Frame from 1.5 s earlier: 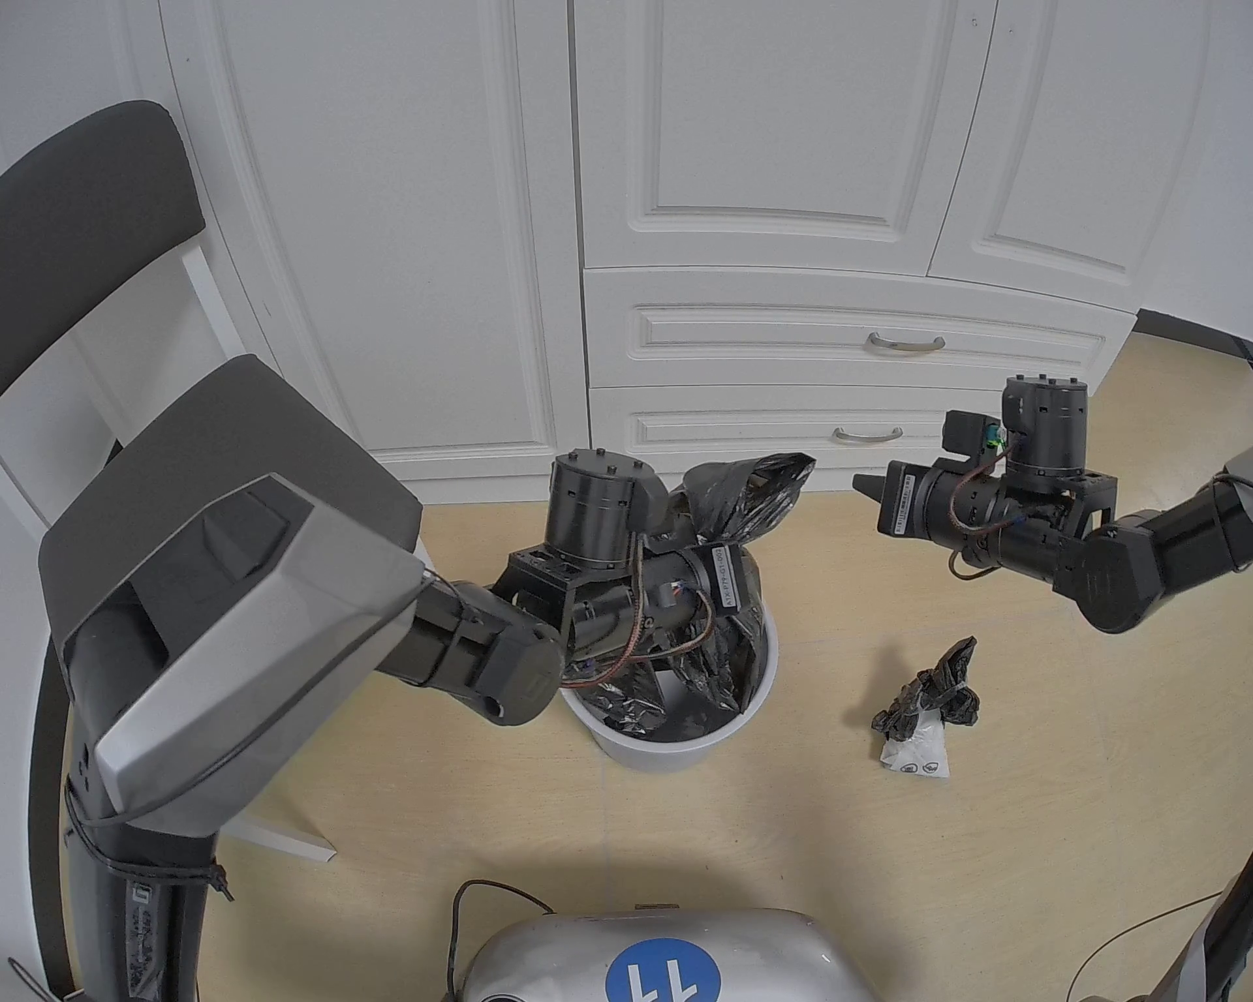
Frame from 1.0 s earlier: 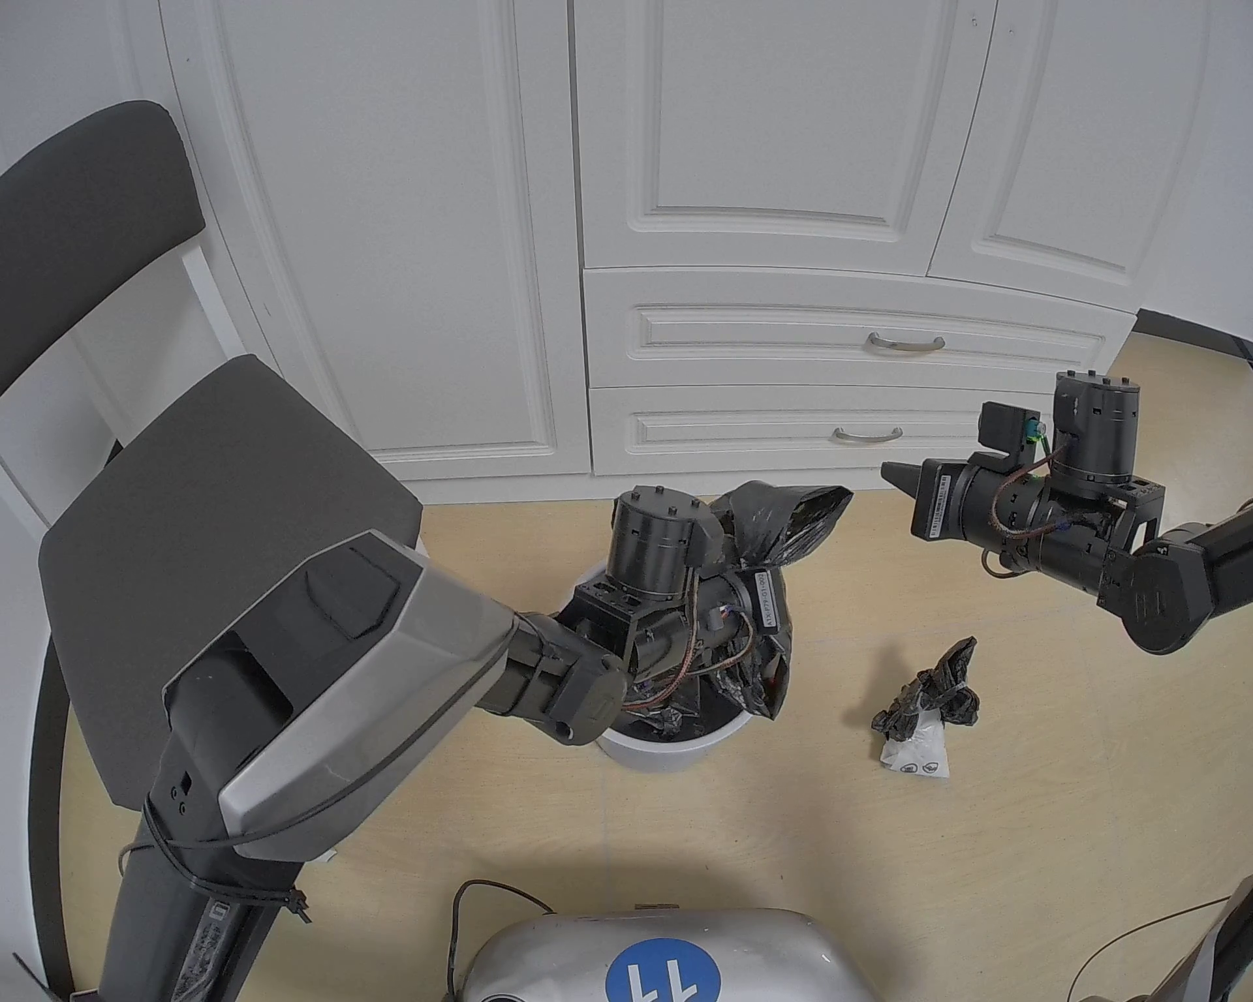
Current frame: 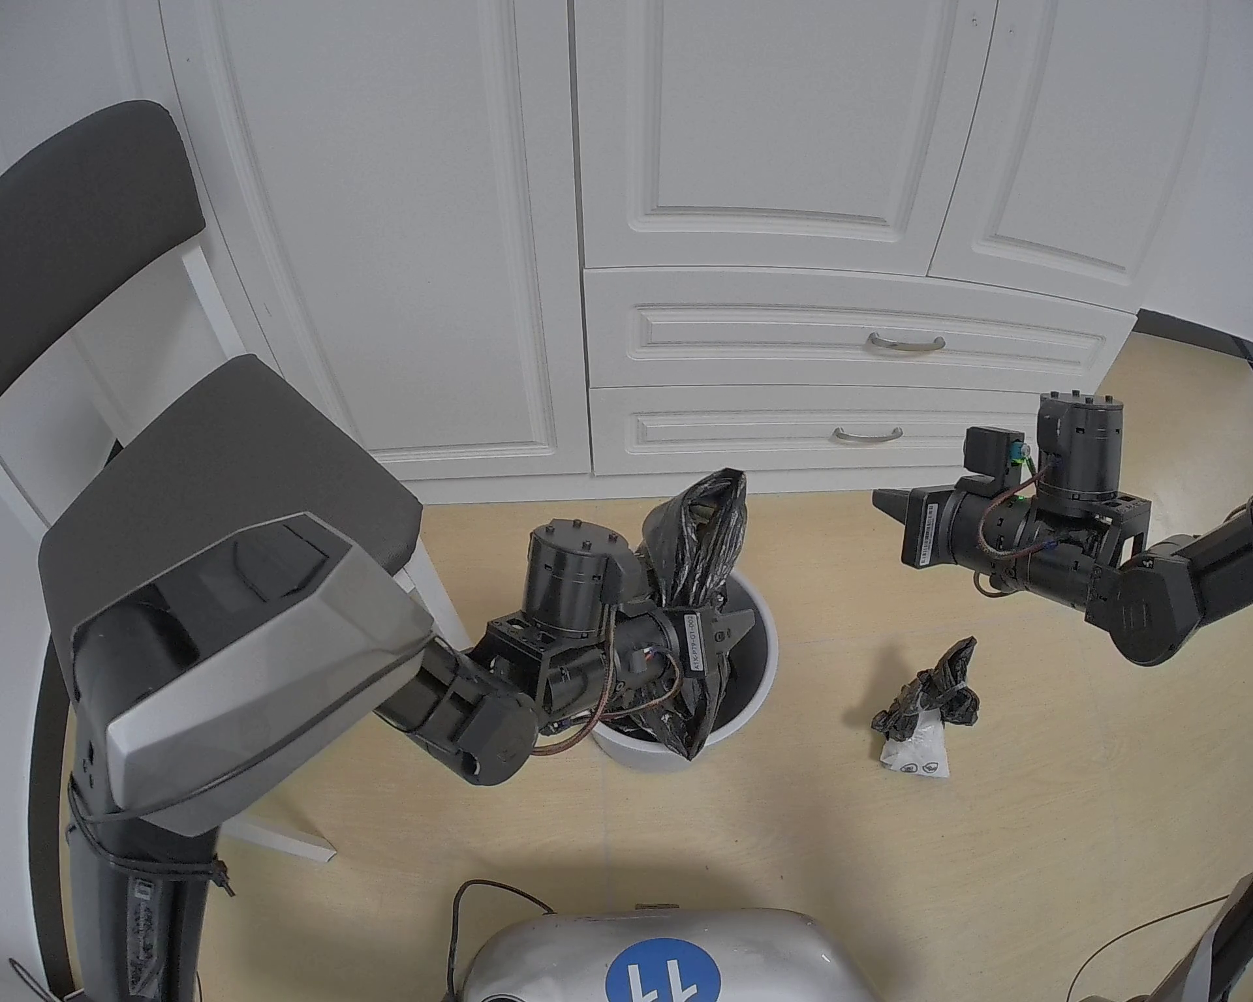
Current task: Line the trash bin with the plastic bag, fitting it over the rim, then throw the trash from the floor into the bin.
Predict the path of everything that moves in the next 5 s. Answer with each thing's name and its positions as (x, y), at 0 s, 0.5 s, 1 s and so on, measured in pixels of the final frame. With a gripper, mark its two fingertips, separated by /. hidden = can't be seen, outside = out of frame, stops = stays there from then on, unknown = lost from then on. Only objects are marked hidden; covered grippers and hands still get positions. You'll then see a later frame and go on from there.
robot's left gripper: (675, 625)/(746, 622) (630, 617)/(732, 635) (570, 629)/(675, 652) (549, 664)/(651, 687) (534, 695)/(633, 715) (525, 688)/(622, 706) (531, 695)/(624, 706) (526, 686)/(618, 694) (532, 652)/(623, 645) (532, 642)/(622, 630) (546, 690)/(630, 702)
robot's right gripper: (876, 497)/(880, 497) (851, 540)/(855, 539) (802, 557)/(806, 557) (767, 563)/(772, 564) (715, 557)/(797, 575) (707, 563)/(784, 588) (710, 580)/(761, 596) (756, 565)/(760, 566) (755, 537)/(760, 538) (743, 544)/(748, 545) (744, 543)/(749, 544)

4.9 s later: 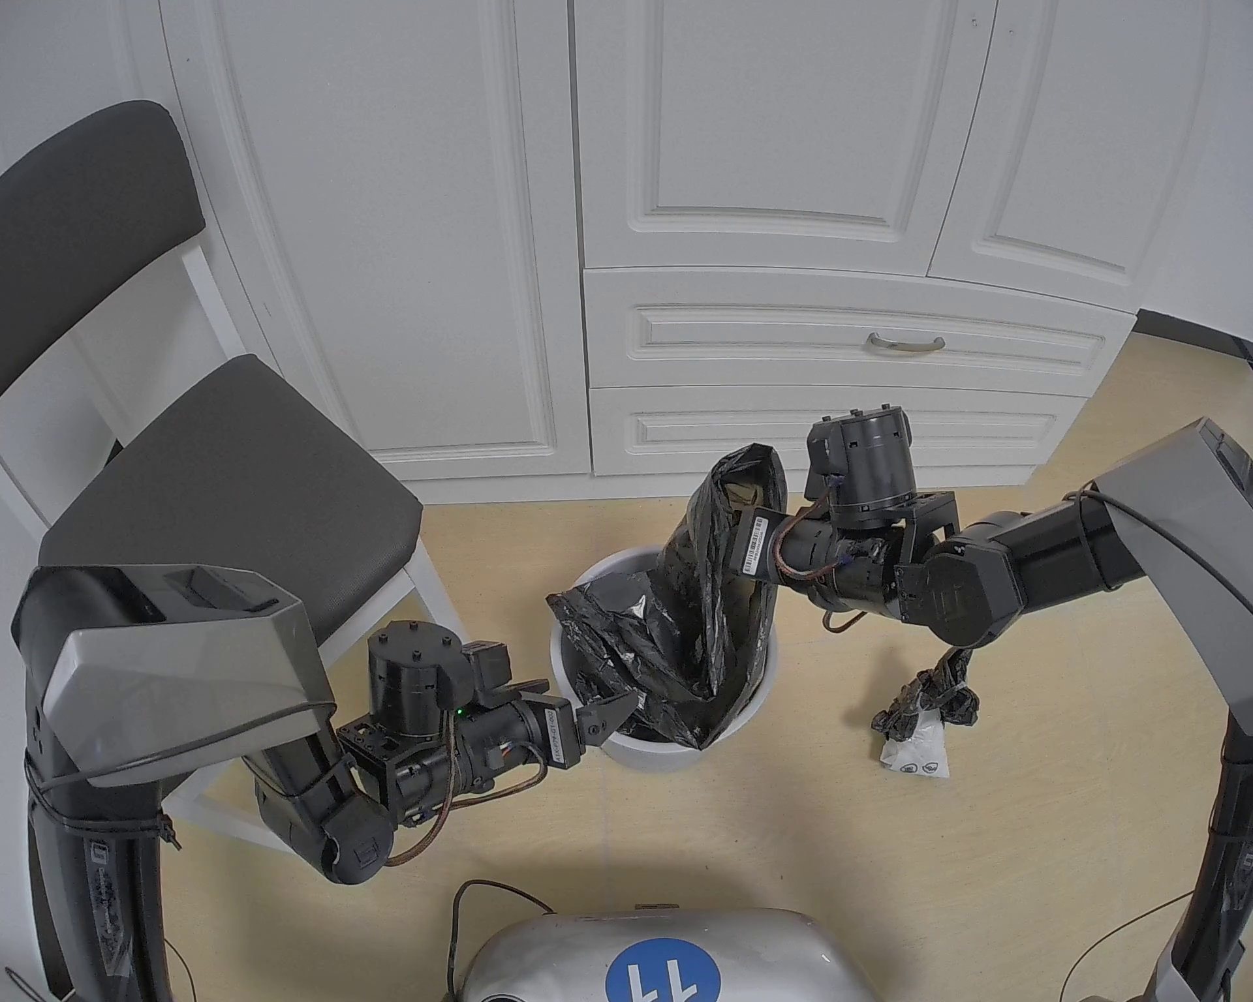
black plastic bag: (679, 613) (677, 621) (674, 629) (669, 635) (664, 621) (678, 612) (690, 631) (696, 657) stops
robot's left gripper: (546, 690)/(631, 701) (557, 695)/(637, 705) (552, 666)/(629, 661) (574, 672)/(652, 669) (591, 652)/(595, 652) (570, 625)/(575, 624) (560, 652)/(565, 651) (545, 701)/(551, 701) (548, 707)/(553, 707) (524, 682)/(529, 682) (530, 702)/(535, 702)
robot's right gripper: (744, 543)/(749, 545) (739, 545)/(744, 546) (723, 562)/(728, 563) (704, 581)/(709, 581) (735, 559)/(740, 560) (786, 564)/(791, 564) (818, 621)/(823, 619) (824, 674)/(829, 671) (807, 664)/(811, 662) (807, 654)/(811, 652) (804, 677)/(845, 654)

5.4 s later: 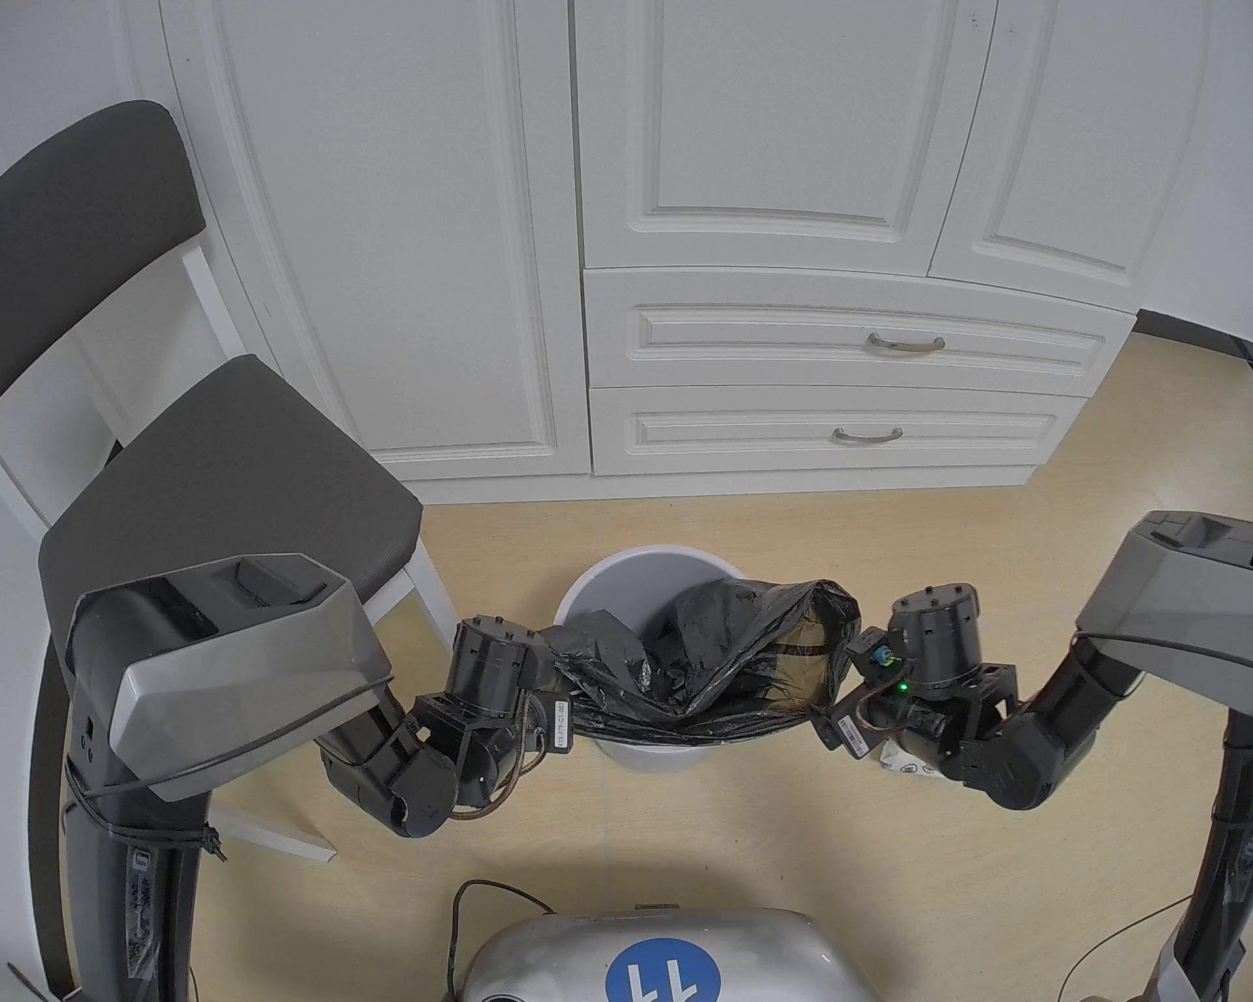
black plastic bag: (701, 662) (701, 662) (698, 660) (696, 659) (695, 658) (693, 658) (687, 646) (680, 632) (673, 617) (677, 613) (683, 611)
robot's left gripper: (531, 699)/(536, 699) (529, 692)/(534, 692) (527, 691)/(532, 692) (489, 693)/(569, 699) (478, 690)/(571, 697) (476, 692)/(569, 698) (479, 681)/(571, 686) (486, 670)/(580, 675) (489, 663)/(585, 668) (485, 666)/(584, 679) (521, 612)/(620, 606)
robot's right gripper: (814, 705)/(891, 643) (792, 641)/(872, 564) (749, 708)/(785, 604) (722, 711)/(739, 599) (736, 703)/(752, 598) (723, 606)/(724, 601) (726, 528)/(729, 525) (710, 486)/(714, 483) (688, 502)/(725, 481) (689, 503)/(772, 463) (746, 501)/(836, 509)

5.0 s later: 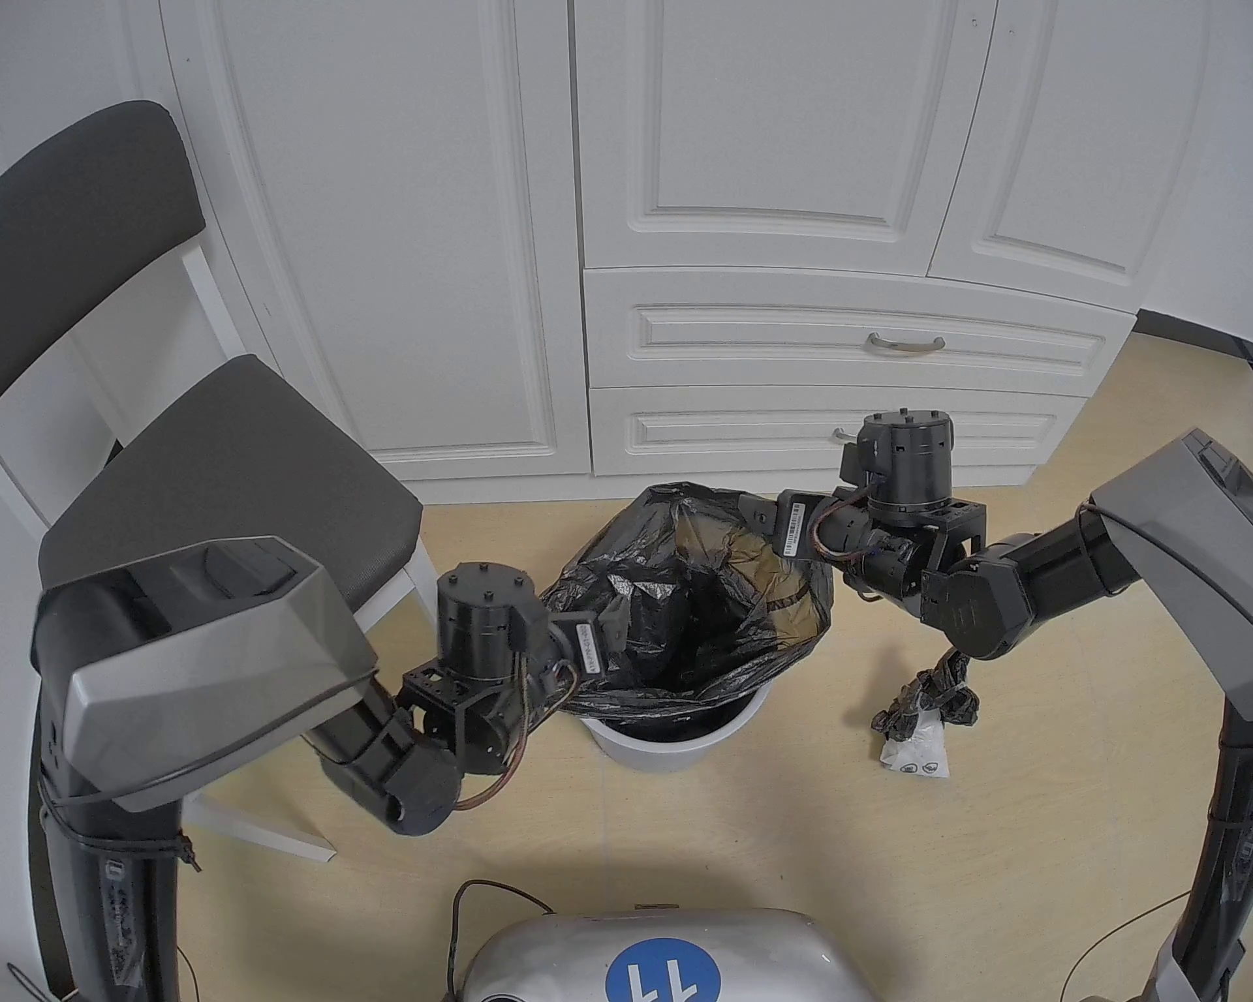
black plastic bag: (683, 611) (685, 609) (685, 609) (687, 610) (690, 612) (693, 614) (715, 624) (722, 628) stops
white trash bin: (664, 658) (664, 658) (664, 658) (667, 658) (671, 658) (675, 658) (707, 667) stops
robot's left gripper: (521, 612)/(620, 606) (535, 578)/(624, 560) (494, 585)/(580, 571) (496, 609)/(580, 596) (528, 636)/(612, 619) (563, 653)/(648, 632) (605, 688)/(693, 669) (589, 707)/(685, 703) (581, 694)/(686, 702) (583, 683)/(689, 692) (583, 683)/(688, 692)
robot's right gripper: (746, 501)/(836, 509) (765, 533)/(847, 542) (769, 549)/(850, 555) (768, 551)/(850, 556) (768, 546)/(851, 551) (769, 542)/(853, 547) (768, 546)/(852, 551) (776, 549)/(860, 551) (807, 654)/(890, 615) (823, 706)/(896, 647) (887, 689)/(956, 626)

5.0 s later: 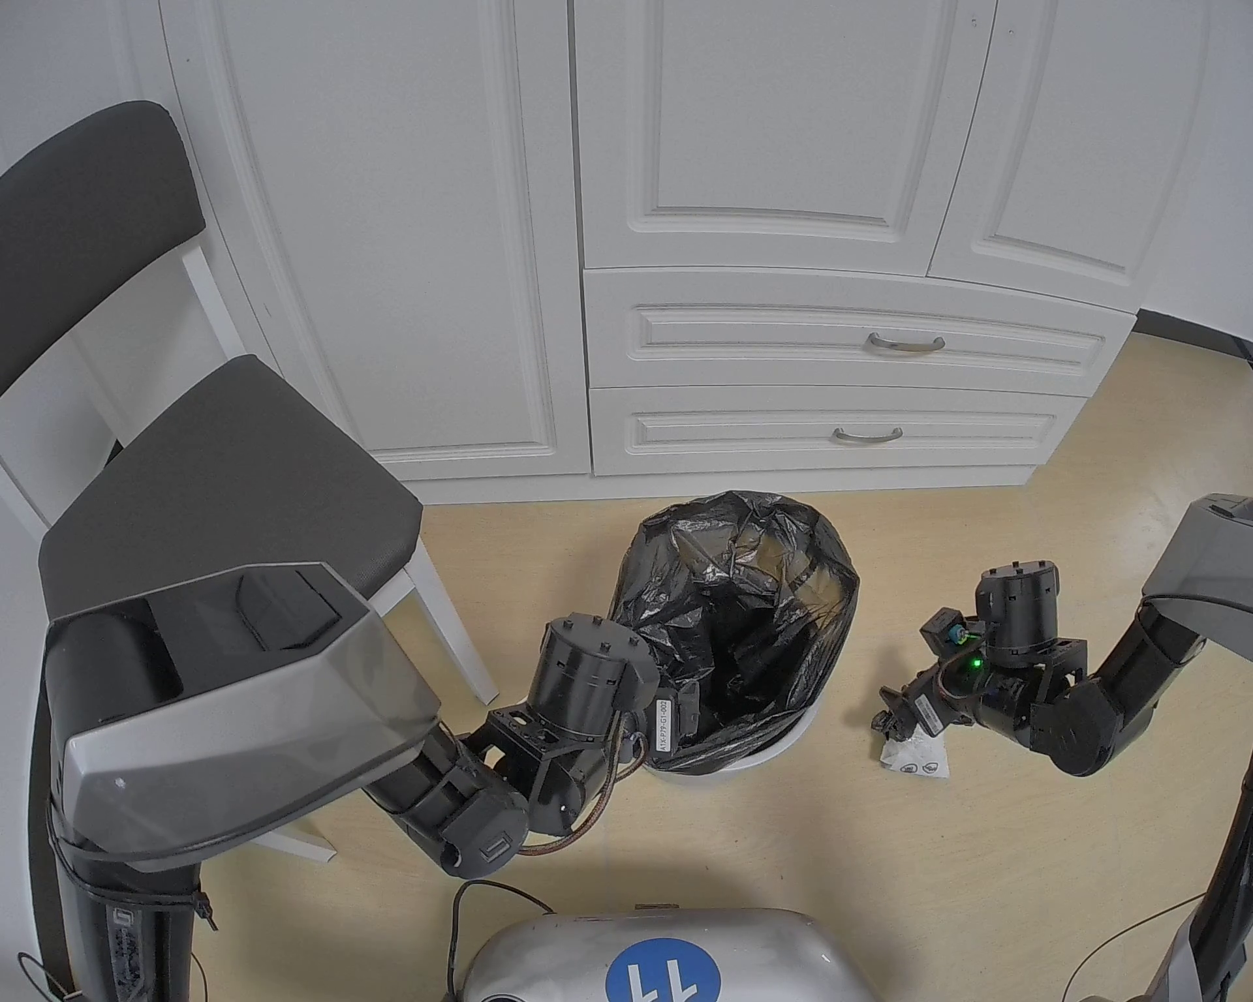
black plastic bag: (730, 630) (730, 630) (729, 630) (730, 633) (736, 641) (740, 649) (738, 653) (727, 658) (720, 664) (721, 656) (721, 648)
robot's left gripper: (583, 683)/(688, 692) (582, 679)/(689, 687) (579, 669)/(686, 678) (577, 660)/(684, 667) (571, 661)/(678, 667) (570, 662)/(677, 669) (566, 643)/(670, 643) (515, 641)/(610, 643) (484, 649)/(576, 656) (492, 628)/(589, 635) (517, 591)/(616, 597)
robot's right gripper: (887, 689)/(956, 626) (811, 682)/(897, 661) (765, 680)/(840, 681) (821, 686)/(826, 686) (847, 727)/(852, 726) (834, 751)/(872, 741) (803, 699)/(893, 678) (844, 674)/(926, 658) (870, 703)/(948, 678) (857, 647)/(938, 635) (831, 602)/(911, 604)

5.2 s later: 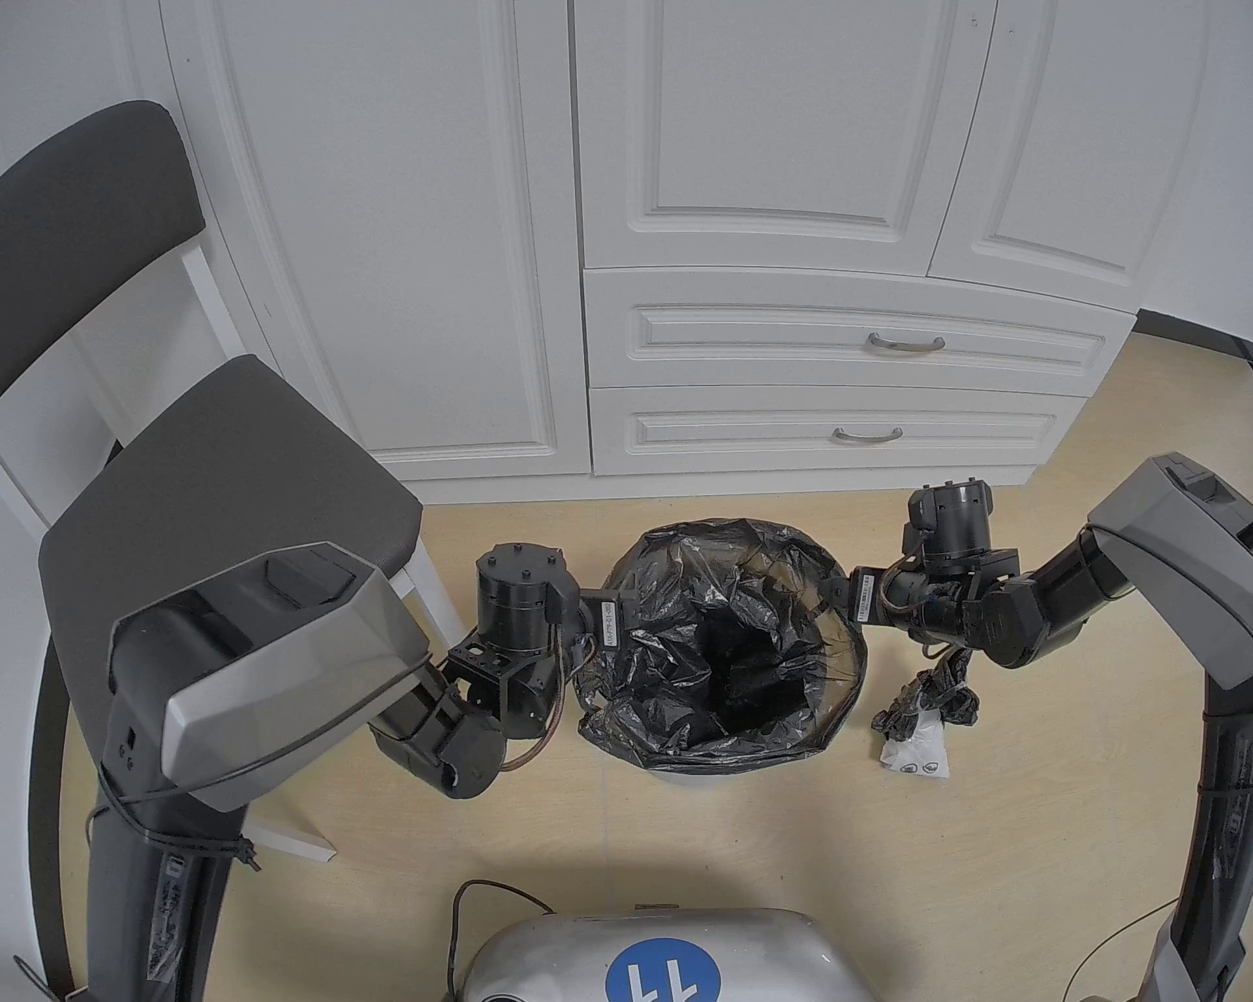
black plastic bag: (720, 648) (713, 650) (709, 652) (705, 663) (705, 667) (705, 666) (704, 668) (695, 669) (693, 666) (689, 665) (678, 669)
robot's left gripper: (531, 578)/(628, 583) (514, 588)/(602, 589) (511, 576)/(597, 572) (503, 588)/(587, 583) (490, 602)/(575, 600) (492, 596)/(582, 597) (496, 595)/(588, 596) (494, 593)/(585, 594) (492, 601)/(581, 602) (482, 623)/(570, 632) (500, 663)/(587, 680)
robot's right gripper: (824, 589)/(903, 595) (821, 569)/(896, 584) (824, 566)/(896, 585) (820, 586)/(891, 604) (823, 585)/(894, 603) (844, 646)/(921, 634) (831, 674)/(908, 657) (809, 675)/(884, 670) (808, 658)/(881, 661) (805, 634)/(875, 650) (791, 643)/(864, 656)

